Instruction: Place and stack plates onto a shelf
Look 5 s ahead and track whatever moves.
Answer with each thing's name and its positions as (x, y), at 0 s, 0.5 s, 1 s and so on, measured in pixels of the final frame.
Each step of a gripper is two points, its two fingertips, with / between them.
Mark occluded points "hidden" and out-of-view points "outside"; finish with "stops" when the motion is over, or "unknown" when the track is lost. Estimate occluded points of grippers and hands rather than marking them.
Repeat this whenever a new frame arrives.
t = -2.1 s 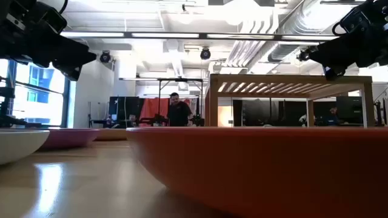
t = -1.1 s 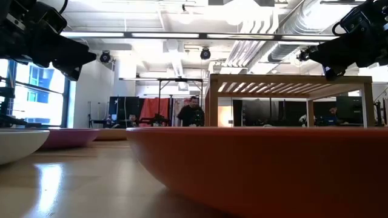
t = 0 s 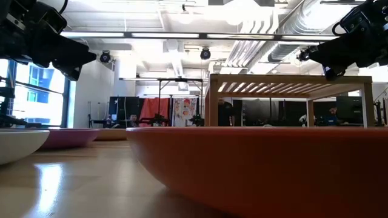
robot's left gripper: (95, 57)/(88, 51) (95, 57)/(88, 51) (94, 58)/(89, 50) (99, 54)/(96, 43) (103, 49)/(101, 38) (102, 54)/(99, 45) (100, 66)/(98, 58) stops
robot's right gripper: (318, 51)/(311, 57) (318, 51)/(311, 57) (318, 51)/(311, 57) (318, 51)/(311, 57) (317, 43)/(310, 50) outside/(312, 3) outside outside (276, 16)/(280, 25) (283, 68)/(291, 73) (294, 101)/(304, 104)

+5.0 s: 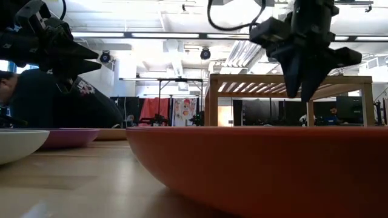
pale green plate: hidden hidden hidden hidden hidden (317, 107) (286, 73) (252, 29) (259, 16) (247, 27) (235, 48)
robot's right gripper: (294, 101)/(304, 104) (293, 125)/(303, 126) (295, 144)/(305, 143) (301, 144)/(302, 144) (293, 127)/(293, 127) (274, 85)/(274, 85) (244, 35)/(244, 35) outside outside (235, 12)/(235, 12) (230, 40)/(230, 40)

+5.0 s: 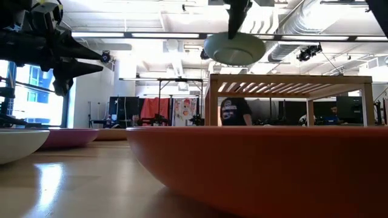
pale green plate: (235, 48) (237, 58) (238, 65) (237, 67) (237, 69) stops
robot's left gripper: (103, 68)/(102, 59) (103, 68)/(103, 60) (103, 69)/(103, 60) (103, 69)/(103, 60) (103, 69)/(103, 60) (103, 69)/(103, 60) (102, 47)/(102, 39) (95, 36)/(97, 31) (88, 76)/(91, 73) (92, 108)/(94, 108) (102, 124)/(105, 124)
robot's right gripper: (230, 40)/(230, 40) (228, 48)/(228, 48) (226, 58)/(226, 58) (226, 64)/(226, 64) (225, 65)/(226, 65) (222, 60)/(224, 62) (216, 28)/(218, 32) outside/(208, 3) outside stops

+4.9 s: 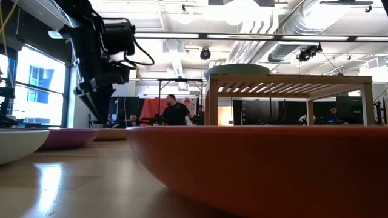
peach plate: (115, 134) (112, 134) (108, 133) (97, 119) (109, 94) (130, 64) (153, 34) (164, 22) (168, 22) (172, 27) (177, 32)
robot's left gripper: (102, 121)/(105, 121) (103, 133)/(106, 134) (102, 134)/(103, 135) (101, 110)/(101, 110) (95, 85)/(95, 85) (103, 60)/(103, 60) (119, 38)/(118, 38) (130, 29)/(130, 29) (131, 28)/(131, 28) (130, 29)/(126, 31) (132, 29)/(125, 32)
robot's right gripper: outside outside outside outside outside (206, 2)/(210, 6) (203, 11)/(207, 14) (200, 18)/(204, 21) (203, 20)/(204, 21) (204, 21)/(204, 21) (214, 27)/(215, 27)

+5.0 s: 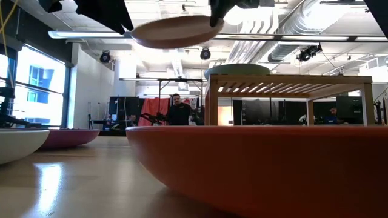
peach plate: (177, 32) (193, 35) (210, 37) (222, 49) (235, 61) (239, 67) (238, 69) stops
robot's left gripper: (132, 29)/(125, 32) (135, 28)/(130, 32) (136, 33)/(133, 35) (138, 44)/(137, 46) (145, 47)/(146, 48) (144, 49)/(146, 51) stops
robot's right gripper: (214, 27)/(215, 27) (224, 27)/(224, 27) (233, 36)/(233, 36) (248, 50)/(248, 50) (258, 65)/(258, 65) (255, 70)/(255, 70) (255, 73)/(255, 73) (255, 73)/(255, 73) (255, 73)/(255, 73) (255, 72)/(257, 74) (253, 62)/(258, 66)

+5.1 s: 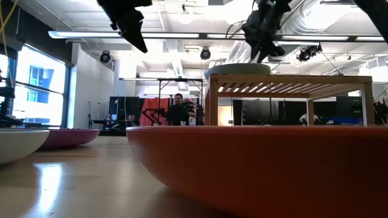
red-orange plate: (297, 168) (297, 168) (297, 168) (297, 168) (297, 168) (297, 168) (297, 168) (297, 168) (293, 169) (277, 172) (276, 173)
robot's left gripper: (145, 51)/(146, 52) (135, 57)/(137, 58) (121, 64)/(122, 65) stops
robot's right gripper: (251, 59)/(255, 63) (233, 35)/(237, 40) (226, 6)/(230, 15) outside (302, 14)/(310, 23) (331, 95)/(339, 99) (337, 130)/(345, 134) (347, 145)/(352, 147) (364, 145)/(364, 145) (351, 116)/(351, 116) (334, 115)/(339, 118)

